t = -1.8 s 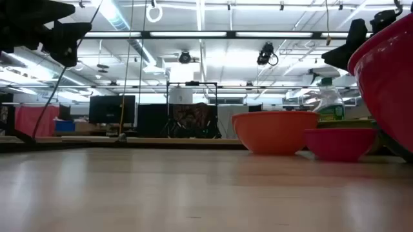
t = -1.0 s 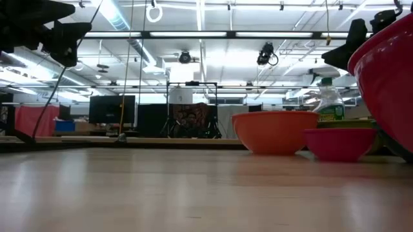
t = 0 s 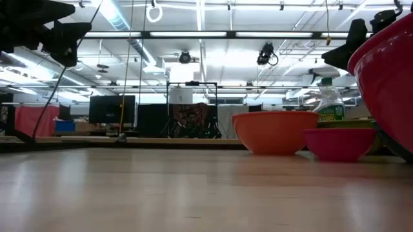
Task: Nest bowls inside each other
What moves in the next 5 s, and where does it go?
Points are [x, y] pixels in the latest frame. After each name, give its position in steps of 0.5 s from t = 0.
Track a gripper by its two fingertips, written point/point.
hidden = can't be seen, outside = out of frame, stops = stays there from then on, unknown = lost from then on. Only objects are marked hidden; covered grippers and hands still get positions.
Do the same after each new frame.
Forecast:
orange bowl: [276, 131] [276, 131] [276, 131] [276, 131] [276, 131] [276, 131] [276, 131] [275, 131] [272, 129] [260, 119] [253, 117]
robot's left gripper: [89, 26]/[72, 10] [89, 26]/[72, 10] [89, 25]/[72, 6] [88, 18]/outside [109, 15]/outside [129, 24]/[126, 9] [144, 38]/[142, 27] [143, 39]/[141, 28] [144, 39]/[141, 27] [143, 41]/[140, 30] [167, 69]/[164, 66]
robot's right gripper: [322, 57]/[324, 60] [322, 57]/[324, 60] [322, 57]/[324, 60] [325, 47]/[327, 51] [300, 28]/[301, 31] [293, 73]/[297, 72] [283, 110]/[291, 108] [288, 129]/[296, 128] [291, 129]/[292, 129] [275, 106]/[275, 106] [270, 106]/[270, 106]

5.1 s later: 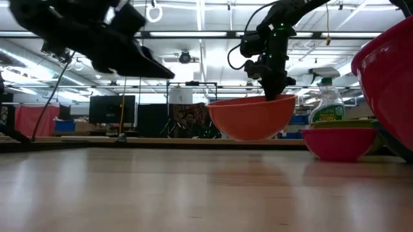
orange bowl: [252, 117] [255, 115] [278, 79] [301, 44] [327, 16] [363, 14] hidden hidden hidden hidden hidden
robot's left gripper: [177, 77]/[172, 77] [223, 98]/[219, 113] [241, 69]/[236, 86] [263, 1]/[261, 18] outside outside outside outside outside outside [326, 8]/[332, 12]
robot's right gripper: [269, 106]/[270, 106] [269, 105]/[270, 105] [280, 94]/[281, 95] [301, 54]/[302, 55] [334, 19]/[334, 20] outside outside outside outside outside [375, 79]/[379, 76]

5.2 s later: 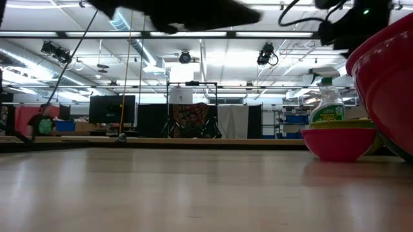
olive green bowl: [348, 136] [348, 136] [348, 136] [348, 136] [352, 132] [349, 115] [350, 83] [376, 41] [381, 27] hidden hidden
robot's left gripper: [257, 18]/[254, 21] [191, 21]/[182, 20] [190, 36]/[183, 35] [189, 40]/[182, 38] [189, 39]/[182, 38] [190, 39]/[183, 38] [190, 40]/[183, 39] [190, 40]/[183, 38] [191, 34]/[185, 31] [193, 29]/[187, 27] [193, 22]/[187, 22]
robot's right gripper: [358, 87]/[364, 85] [334, 107]/[341, 101] [339, 127]/[343, 118] [339, 130]/[342, 126] [342, 128]/[342, 128] [348, 103]/[348, 102] [346, 74]/[346, 74] outside outside outside outside

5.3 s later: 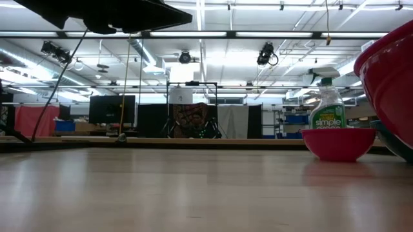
teal bowl: [404, 140] [404, 140] [404, 140] [404, 140] [404, 140] [404, 140] [404, 140] [403, 140] [400, 140] [377, 122] [341, 52]
small pink bowl: [339, 144] [339, 144] [339, 144] [339, 144] [339, 144] [339, 144] [339, 144] [339, 144] [332, 144] [307, 143] [292, 143]
robot's left gripper: [191, 19]/[183, 20] [186, 31]/[174, 31] [183, 39]/[170, 39] [181, 45]/[167, 45] [180, 51]/[168, 52] [202, 23]/[201, 18] [208, 37]/[210, 36] [208, 39]/[209, 40] [206, 42]/[208, 44] [209, 38]/[208, 38] [209, 37]/[209, 36]
robot's right gripper: outside [349, 48]/[350, 51] [306, 104]/[314, 103] [305, 112]/[314, 112] [351, 77]/[358, 82] [404, 88]/[406, 91] [392, 113]/[387, 110] [410, 126]/[399, 125] [408, 136]/[406, 135] [377, 114]/[376, 114] [343, 61]/[343, 62]

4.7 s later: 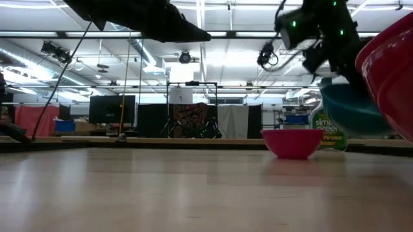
teal bowl: [363, 110] [345, 30] [401, 16] hidden hidden hidden hidden hidden hidden hidden hidden
small pink bowl: [292, 143] [292, 143] [292, 143] [292, 143] [292, 143] [293, 143] [296, 143] [308, 125] [350, 36] hidden hidden
robot's left gripper: [209, 38]/[209, 37] [209, 36]/[208, 34] [210, 32]/[208, 30] [210, 32]/[208, 28] [208, 37]/[207, 33] [204, 49]/[200, 45] [204, 49]/[201, 45] [204, 49]/[201, 45] [202, 52]/[199, 48] [203, 51]/[200, 47] [204, 47]/[201, 44]
robot's right gripper: [367, 97]/[367, 97] [354, 30]/[354, 32] outside outside outside/[408, 46] [317, 107]/[321, 104] [306, 140]/[313, 139] [311, 142]/[312, 142] [318, 54]/[318, 55] outside outside

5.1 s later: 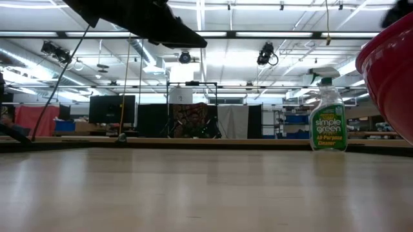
robot's left gripper: [205, 45]/[202, 42] [204, 46]/[202, 45] [195, 53]/[193, 51] [194, 50]/[192, 48] [196, 45]/[194, 44] [199, 26]/[196, 21] [197, 36]/[195, 31] [157, 36]/[154, 28] [127, 52]/[122, 43] [117, 48]/[108, 37] [116, 46]/[107, 35]
robot's right gripper: outside [344, 18]/[340, 30] outside outside outside [351, 28]/[349, 32] [326, 26]/[326, 28] [345, 21]/[344, 23] [342, 18]/[341, 19] [327, 37]/[327, 37] [318, 49]/[318, 49]

